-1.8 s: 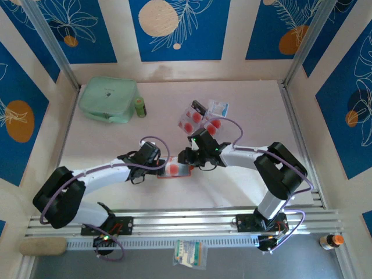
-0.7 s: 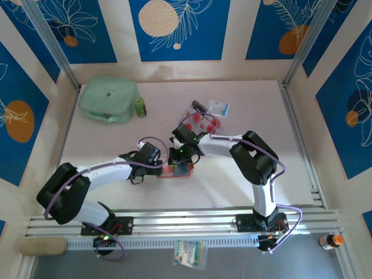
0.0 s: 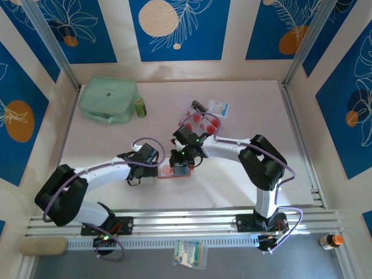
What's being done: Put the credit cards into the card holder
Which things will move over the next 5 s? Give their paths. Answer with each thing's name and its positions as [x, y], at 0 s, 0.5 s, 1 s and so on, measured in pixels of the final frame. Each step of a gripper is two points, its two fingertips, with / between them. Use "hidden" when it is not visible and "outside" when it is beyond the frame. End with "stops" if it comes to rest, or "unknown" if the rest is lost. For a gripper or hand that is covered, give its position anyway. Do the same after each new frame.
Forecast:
robot's left gripper: [131, 169]/[151, 169] [132, 169]/[152, 168] [132, 169]/[152, 168] [130, 163]/[150, 162] [129, 166]/[149, 165] [130, 167]/[150, 166] [130, 167]/[149, 166] [128, 160]/[149, 158] [133, 159]/[154, 157] [144, 162]/[164, 161] [148, 164]/[169, 164]
robot's right gripper: [173, 166]/[173, 166] [173, 170]/[173, 170] [170, 170]/[170, 170] [173, 161]/[173, 161] [173, 163]/[173, 163] [171, 166]/[171, 166] [169, 163]/[169, 163] [182, 154]/[182, 154] [191, 154]/[191, 154] [187, 156]/[187, 156] [181, 158]/[181, 158]

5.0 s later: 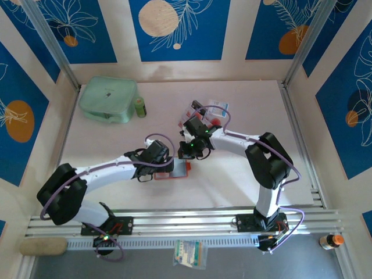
robot's left gripper: [148, 163]/[169, 163] [149, 164]/[169, 165] [149, 165]/[169, 165] [151, 164]/[171, 165] [151, 164]/[171, 165] [151, 166]/[168, 167] [151, 166]/[169, 166] [151, 166]/[168, 166] [149, 163]/[167, 163] [135, 159]/[155, 158] [133, 158]/[153, 156]
robot's right gripper: [181, 158]/[181, 158] [182, 160]/[182, 160] [180, 161]/[180, 161] [179, 161]/[179, 161] [179, 161]/[179, 161] [180, 157]/[181, 157] [179, 161]/[182, 162] [177, 161]/[180, 162] [174, 161]/[178, 162] [161, 156]/[167, 157] [153, 160]/[159, 162]

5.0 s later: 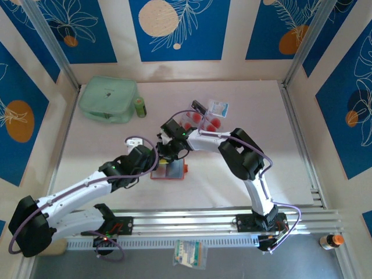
robot's left gripper: [133, 158]/[153, 156] [138, 161]/[158, 160] [142, 160]/[161, 160] [144, 161]/[164, 161] [146, 164]/[166, 165] [147, 166]/[165, 167] [148, 166]/[165, 167] [148, 167]/[165, 168] [147, 166]/[164, 167] [141, 160]/[160, 160] [137, 160]/[157, 159]
robot's right gripper: [152, 160]/[159, 161] [159, 148]/[165, 150] [167, 155]/[173, 157] [175, 158]/[180, 159] [173, 162]/[177, 163] [172, 162]/[176, 163] [172, 160]/[179, 161] [171, 161]/[178, 163] [169, 160]/[175, 162] [161, 157]/[167, 159] [155, 158]/[162, 160]

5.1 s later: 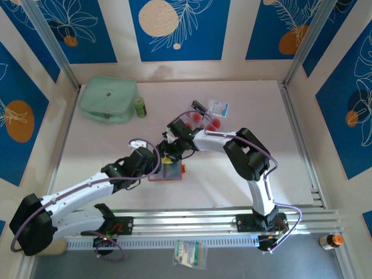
orange card holder: [166, 170] [166, 170] [166, 170] [166, 170] [167, 170] [172, 169] stops
white card with red circles: [156, 170] hidden hidden hidden hidden [164, 169] stops
robot's left gripper: [137, 160]/[156, 160] [137, 167]/[156, 166] [138, 169]/[157, 169] [138, 169]/[157, 169] [139, 169]/[157, 169] [141, 169]/[159, 169] stops
robot's right gripper: [154, 158]/[162, 161] [154, 159]/[162, 162] [161, 156]/[169, 158] [182, 163]/[191, 163] [190, 165]/[190, 165] [196, 164]/[196, 164] [196, 152]/[201, 152] [192, 122]/[198, 122] [189, 122]/[194, 121] [188, 124]/[192, 123] [188, 126]/[191, 125]

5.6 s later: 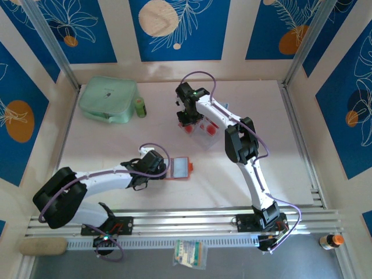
white card with red circles: [187, 126] [187, 126] [188, 127] [188, 127] [188, 127] [188, 126] [188, 123] [187, 121] [187, 122] [187, 139] [178, 159]
robot's right gripper: [186, 125]/[188, 124] [186, 124]/[189, 123] [187, 124]/[190, 122] [187, 123]/[191, 121] [186, 119]/[190, 117] [187, 123]/[191, 121] [188, 125]/[190, 123] [187, 124]/[187, 124] [183, 114]/[183, 114] [190, 138]/[190, 138] [182, 158]/[182, 158]

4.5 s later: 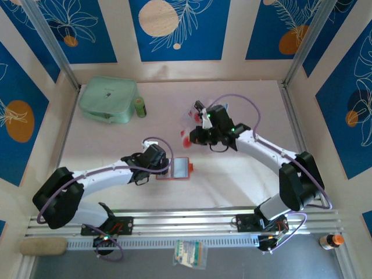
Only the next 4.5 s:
white card with red circles: [187, 139] [178, 159] [175, 162] [173, 163] [172, 164] [172, 166] [172, 167] stops
robot's left gripper: [144, 162]/[163, 163] [142, 164]/[161, 165] [140, 167]/[159, 168] stops
robot's right gripper: [190, 138]/[190, 138] [182, 158]/[182, 158] [178, 161]/[178, 161] [177, 162]/[177, 162] [177, 162]/[177, 162] [176, 163]/[176, 163] [177, 166]/[177, 166] stops

